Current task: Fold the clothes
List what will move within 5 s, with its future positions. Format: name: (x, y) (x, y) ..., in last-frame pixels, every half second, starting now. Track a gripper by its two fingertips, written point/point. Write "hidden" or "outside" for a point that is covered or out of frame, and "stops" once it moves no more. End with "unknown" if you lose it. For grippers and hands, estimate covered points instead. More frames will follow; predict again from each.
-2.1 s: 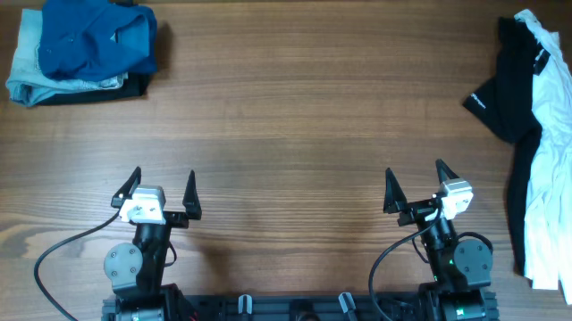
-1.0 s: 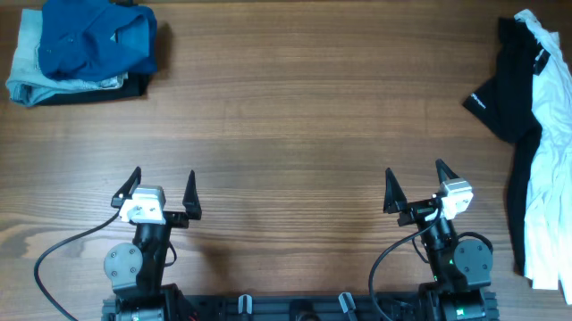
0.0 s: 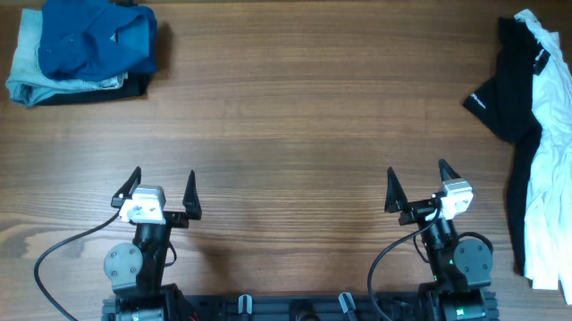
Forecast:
robot's left gripper: (141, 169)/(190, 171) (151, 170)/(195, 171) (144, 140)/(187, 135) (157, 123)/(197, 108) (172, 148)/(208, 130) (172, 146)/(208, 129) (173, 142)/(207, 125) (176, 140)/(204, 127) stops
robot's right gripper: (392, 169)/(439, 161) (402, 159)/(452, 151) (395, 89)/(448, 75) (367, 60)/(412, 52) (442, 42)/(488, 49) (563, 78)/outside (557, 96)/outside outside outside (549, 98)/(567, 108) outside

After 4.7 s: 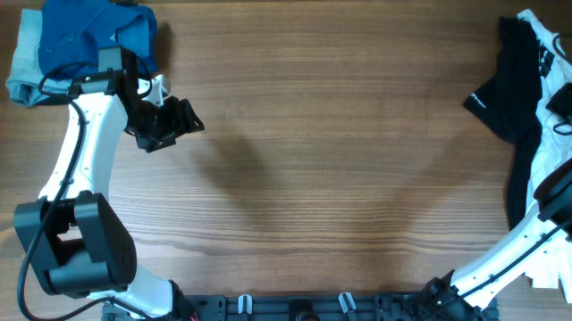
white T-shirt with black logo: (552, 156) (553, 155) (554, 154) (556, 153) (553, 143) (413, 108) (365, 119) (356, 132) (356, 132) (350, 131) (349, 131)
robot's left gripper: (177, 141)/(203, 128) (177, 139)/(202, 126) (177, 139)/(202, 126) (177, 139)/(202, 126) (177, 139)/(202, 126) (149, 106)/(178, 90) (139, 107)/(170, 87) (233, 92)/(264, 89) (275, 105)/(284, 108) (250, 67)/(250, 67) (218, 3)/(228, 6)
robot's right gripper: (561, 101)/(562, 101) outside outside outside outside (393, 34)/(394, 34) (347, 91)/(383, 88) (369, 80)/(405, 81) stops

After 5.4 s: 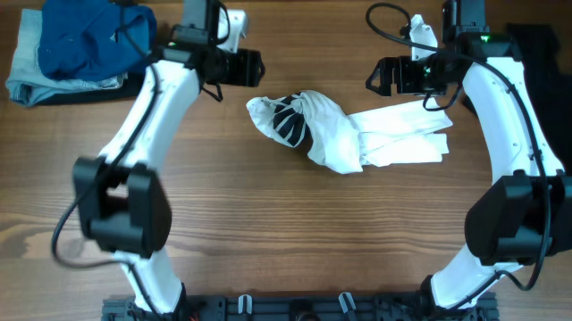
white T-shirt with black logo: (349, 131) (349, 131) (347, 130) (339, 120) (315, 83) (319, 70) (314, 76) (313, 74) (301, 84) (283, 102) (284, 101)
robot's left gripper: (235, 68)/(263, 71) (243, 103)/(267, 104) (265, 115)/(271, 115) (246, 30)/(246, 30) outside outside outside outside outside outside outside
robot's right gripper: (368, 85)/(404, 85) (368, 86)/(404, 86) (368, 86)/(404, 86) (368, 83)/(404, 82) (353, 39)/(379, 28) (365, 29)/(389, 16) (361, 46)/(374, 20) (332, 32)/(335, 23) outside (368, 28)/(386, 6) (283, 62)/(294, 41)

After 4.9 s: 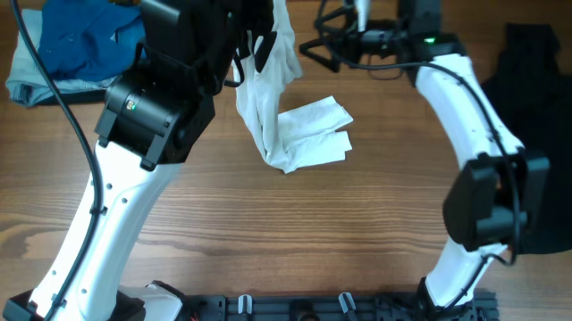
white T-shirt with black logo: (284, 100) (286, 96) (298, 78) (359, 92) (390, 109) (349, 122) (347, 123) (350, 122) (350, 122) (349, 121) (339, 115)
robot's left gripper: outside outside outside outside outside (157, 32)/(181, 32) (238, 74)/(257, 78) (289, 73)/(301, 85) (289, 67)/(293, 70) (285, 69)/(288, 71) (257, 42)/(257, 42)
robot's right gripper: (299, 51)/(311, 28) (288, 51)/(288, 51) (375, 15)/(375, 14) (452, 2)/(452, 2) (393, 21)/(393, 20) (272, 57)/(272, 57) (277, 54)/(277, 54) (286, 48)/(286, 48) (286, 48)/(286, 48) (286, 48)/(286, 47) (297, 40)/(324, 18)

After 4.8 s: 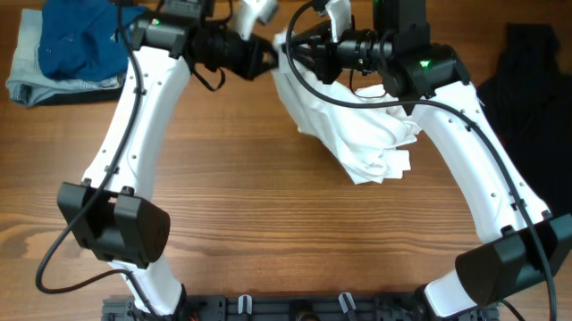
white T-shirt with black logo: (347, 119) (325, 106) (317, 104) (315, 104) (310, 93) (304, 75) (303, 71) (301, 86) (228, 87) (160, 82) (275, 73)
robot's left gripper: (279, 57)/(279, 57) (246, 18)/(246, 18) (240, 15)/(240, 15) (240, 15)/(240, 15) (227, 12)/(227, 12) outside outside outside outside outside outside
robot's right gripper: (282, 50)/(291, 42) (350, 61)/(385, 53) (319, 157)/(349, 149) (309, 152)/(330, 143) (334, 140)/(334, 140) (443, 32)/(444, 32) (483, 13)/(483, 13) outside outside outside outside

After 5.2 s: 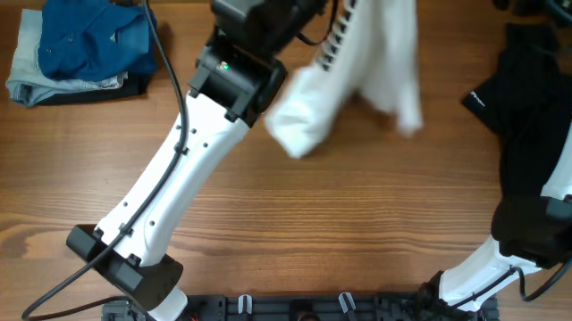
white T-shirt with black logo: (350, 68) (361, 103) (321, 103) (313, 102) (313, 102) (313, 102) (313, 98) (318, 72) (315, 69) (308, 76) (299, 7)
robot's left gripper: outside outside outside (189, 13)/(189, 13) (189, 13)/(189, 13) (189, 13)/(189, 13) (189, 18)/(189, 18) outside outside outside outside
robot's right gripper: outside (475, 3)/(498, 5) (395, 69)/(427, 73) (344, 163)/(376, 169) (346, 166)/(372, 172) (354, 177)/(364, 179) (390, 135)/(391, 135) (471, 45)/(472, 45) outside outside outside

